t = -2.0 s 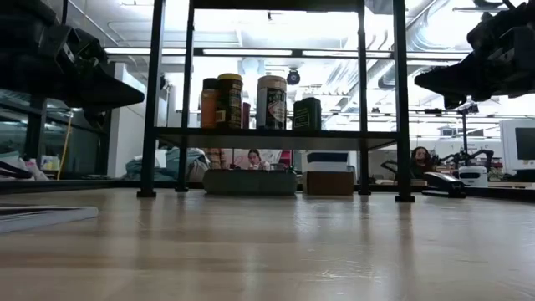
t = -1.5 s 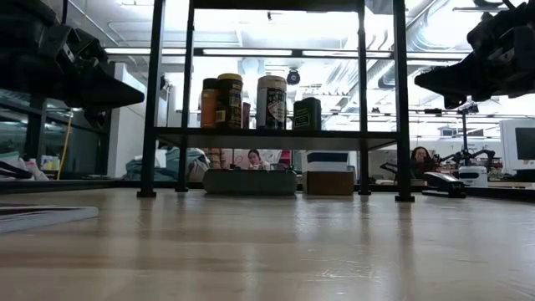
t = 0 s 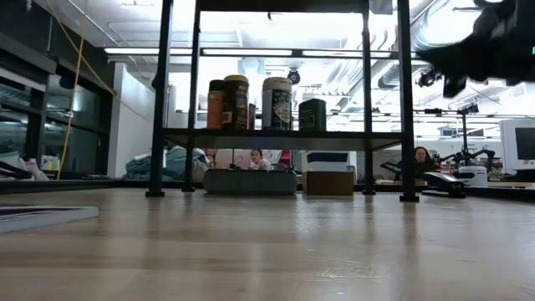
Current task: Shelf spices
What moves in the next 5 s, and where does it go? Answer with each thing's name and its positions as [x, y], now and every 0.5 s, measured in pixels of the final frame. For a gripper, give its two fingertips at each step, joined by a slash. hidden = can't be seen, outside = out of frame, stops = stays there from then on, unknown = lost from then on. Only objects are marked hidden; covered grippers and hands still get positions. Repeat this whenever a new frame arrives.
black metal shelf rack: [282, 96] [287, 96] [288, 96] [288, 96] [288, 96] [288, 96] [288, 96] [288, 96] [288, 94] [292, 89] [294, 83]
green black pepper tin: [312, 116] [317, 117] [318, 117] [318, 117] [318, 117] [318, 117] [318, 117] [318, 117] [318, 113] [326, 106] [332, 99]
dark seasoning jar with yellow lid: [236, 103] [241, 102] [242, 102] [242, 102] [242, 102] [242, 102] [242, 102] [242, 102] [237, 99] [239, 89] [237, 79]
orange spice bottle with black cap: [217, 105] [222, 105] [223, 105] [223, 105] [223, 105] [223, 105] [223, 105] [223, 105] [219, 102] [217, 93] [212, 84]
white seasoning canister with beige lid: [277, 105] [282, 105] [283, 105] [283, 105] [283, 105] [283, 105] [283, 105] [283, 105] [281, 100] [286, 92] [288, 82]
small red spice container: [247, 118] [252, 118] [252, 118] [252, 118] [252, 118] [252, 118] [252, 118] [252, 118] [252, 115] [252, 110] [252, 104]
robot's left gripper: outside outside outside outside [133, 24]/[133, 24] [140, 38]/[140, 38] [173, 65]/[173, 65] [180, 75]/[180, 75] [180, 65]/[180, 65] [175, 44]/[175, 44] [165, 30]/[165, 30]
robot's right gripper: [417, 44]/[417, 44] outside outside [451, 0]/[451, 0] [441, 37]/[441, 37] [444, 41]/[444, 41] [415, 61]/[415, 61] [390, 71]/[390, 71] [384, 55]/[384, 55] [397, 50]/[397, 50] [407, 40]/[407, 40]

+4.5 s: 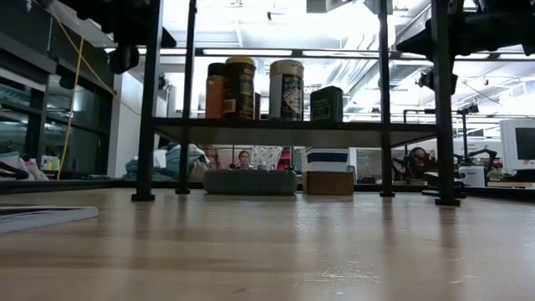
black metal shelf rack: [292, 89] [294, 83] [295, 79] [298, 79] [302, 79] [304, 79] [304, 79] [304, 79] [303, 78] [308, 76] [318, 72]
green black pepper tin: [326, 106] [332, 99] [335, 94] [338, 94] [340, 94] [342, 94] [342, 94] [342, 94] [341, 93] [347, 90] [359, 84]
dark seasoning jar with yellow lid: [239, 89] [237, 79] [233, 72] [236, 72] [239, 73] [241, 74] [241, 74] [241, 74] [239, 72] [241, 68] [246, 61]
orange spice bottle with black cap: [217, 93] [212, 84] [208, 78] [211, 78] [214, 79] [217, 79] [217, 79] [217, 79] [214, 77] [216, 74] [220, 69]
white seasoning canister with beige lid: [286, 92] [288, 82] [288, 75] [291, 76] [294, 76] [296, 77] [296, 77] [296, 77] [295, 75] [299, 71] [307, 64]
small red spice container: [252, 110] [252, 104] [250, 99] [253, 99] [255, 99] [257, 100] [257, 100] [257, 100] [255, 98] [258, 96] [264, 92]
robot's left gripper: [175, 44]/[175, 44] [165, 30]/[165, 30] [162, 29]/[162, 28] [171, 63]/[176, 48] [144, 38]/[147, 18] [135, 77]/[144, 67] [186, 86]/[199, 66] [210, 73]/[220, 46] [215, 57]/[218, 36] [215, 53]/[213, 34] [208, 52]/[211, 34]
robot's right gripper: [397, 50]/[397, 50] [407, 40]/[407, 40] [408, 20]/[408, 20] outside [405, 1]/[405, 1] [405, 2]/[405, 2] [405, 2]/[405, 2] [405, 2]/[405, 2] [405, 4]/[405, 4] [406, 10]/[406, 10] [403, 14]/[403, 14]

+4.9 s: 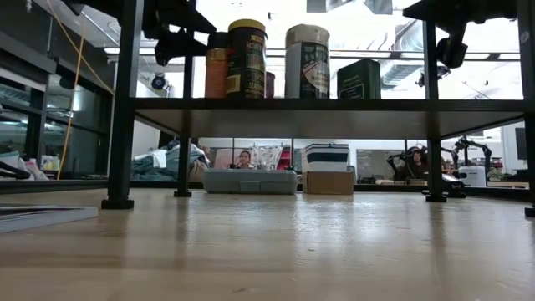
black metal shelf rack: [318, 72] [318, 72] [318, 72] [318, 72] [318, 72] [319, 72] [296, 77] [281, 84] [272, 88] stops
green black pepper tin: [359, 84] [359, 84] [359, 84] [359, 84] [359, 84] [359, 84] [340, 92] [325, 103] [314, 109] stops
dark seasoning jar with yellow lid: [246, 61] [246, 61] [246, 61] [246, 61] [246, 61] [245, 60] [240, 68] [245, 76] [246, 81] stops
orange spice bottle with black cap: [220, 69] [220, 69] [220, 69] [220, 69] [220, 69] [219, 69] [212, 73] [215, 78] stops
white seasoning canister with beige lid: [307, 64] [307, 64] [307, 64] [307, 64] [307, 64] [306, 64] [295, 72] [291, 84] [285, 90] stops
small red spice container: [264, 92] [264, 92] [264, 92] [264, 92] [264, 92] [264, 91] [252, 97] hidden hidden hidden hidden
robot's left gripper: [213, 51]/[216, 32] [173, 56]/[175, 34] [132, 61]/[132, 60] [115, 59]/[115, 59] [117, 61]/[117, 61] [123, 63]/[123, 63] [137, 49]/[137, 49] [136, 49]/[136, 49] [141, 44]/[141, 44] stops
robot's right gripper: [403, 14]/[403, 14] [422, 30]/[422, 30] [484, 22]/[484, 22] outside outside outside [484, 32]/[484, 32] [440, 73]/[440, 73] [413, 74]/[413, 74] [368, 42]/[368, 42] [325, 71]/[327, 75]

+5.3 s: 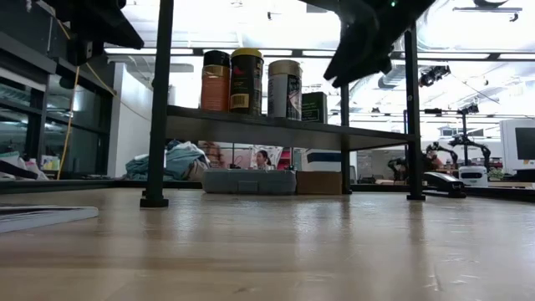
black metal shelf rack: [271, 89] [271, 89] [271, 89] [271, 89] [295, 87] [335, 84] [344, 84] [344, 84] [344, 84] [343, 84] [337, 85]
green black pepper tin: [312, 110] [310, 110] [309, 110] [313, 103] [372, 77] [449, 55] hidden [514, 136] [504, 172] stops
dark seasoning jar with yellow lid: [246, 82] [246, 82] [246, 82] [246, 82] [263, 79] [294, 75] [303, 74] stops
orange spice bottle with black cap: [216, 81] [216, 81] [216, 81] [216, 81] [233, 80] [263, 77] [271, 76] stops
white seasoning canister with beige lid: [284, 91] [284, 91] [284, 91] [284, 91] [300, 88] [328, 83] [338, 82] [338, 82] [338, 82] [337, 82] [334, 84]
robot's left gripper: [143, 47]/[143, 47] [142, 48]/[142, 48] [142, 48]/[142, 48] [140, 48]/[140, 48] [140, 52]/[140, 52] [141, 56]/[141, 56] [141, 56]/[141, 56] [139, 55]/[139, 55] [136, 55]/[136, 55] [139, 60]/[139, 60] [138, 66]/[138, 66]
robot's right gripper: [326, 80]/[334, 87] [317, 95]/[327, 98] [314, 99]/[324, 102] [307, 105]/[314, 107] [363, 54]/[364, 62] [432, 35]/[426, 47] outside [513, 117]/[493, 128] [522, 84]/[479, 115] outside outside

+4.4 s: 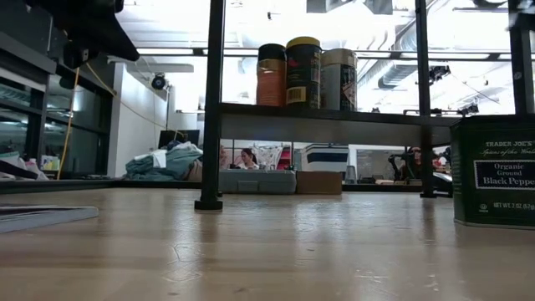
black metal shelf rack: [344, 84] [338, 85] [332, 85] [327, 86] [326, 86] [324, 87] [324, 87] [316, 89] [308, 92] [308, 92] [302, 93]
dark seasoning jar with yellow lid: [303, 74] [303, 76] [302, 78] [301, 80] [301, 81] [303, 82] [303, 82] [283, 87] [267, 92] [267, 92] [257, 94]
orange spice bottle with black cap: [271, 76] [270, 77] [269, 78] [268, 79] [269, 80] [270, 80] [270, 80] [255, 87] [242, 94] [242, 94] [235, 97]
white seasoning canister with beige lid: [338, 82] [334, 84] [331, 86] [329, 88] [328, 88] [328, 89] [328, 89] [314, 93] [300, 97] [300, 97] [293, 98]
robot's left gripper: [139, 58]/[139, 58] [139, 65]/[139, 65] [138, 66]/[138, 66] [144, 49]/[144, 49] outside outside [269, 12]/[269, 12] [214, 5]/[214, 5] [186, 1]/[186, 1] [230, 33]/[230, 33] [196, 46]/[196, 46]
robot's right gripper: outside outside [504, 128]/[504, 128] [444, 119]/[444, 119] [433, 92]/[433, 92] [411, 71]/[411, 71] [397, 43]/[397, 43] [394, 32]/[394, 32] [389, 16]/[389, 16] [376, 22]/[376, 22] [373, 20]/[373, 20]

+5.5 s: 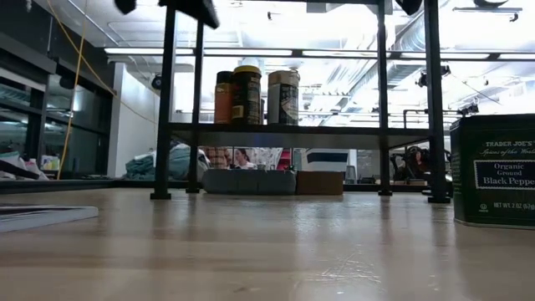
dark seasoning jar with yellow lid: [247, 95] [247, 95] [247, 95] [247, 95] [250, 95] [260, 92] [267, 91] stops
robot's left gripper: [217, 25]/[219, 24] [254, 37]/[269, 31] [245, 46]/[257, 48] [243, 65]/[258, 66] [245, 68]/[258, 68] [268, 58]/[281, 50] [270, 52]/[281, 48] [271, 42]/[282, 30] [267, 52]/[278, 41] [256, 40]/[277, 29] [239, 66]/[274, 50]
robot's right gripper: outside outside/[370, 3] [368, 1]/[367, 7] [367, 3]/[366, 9] stops

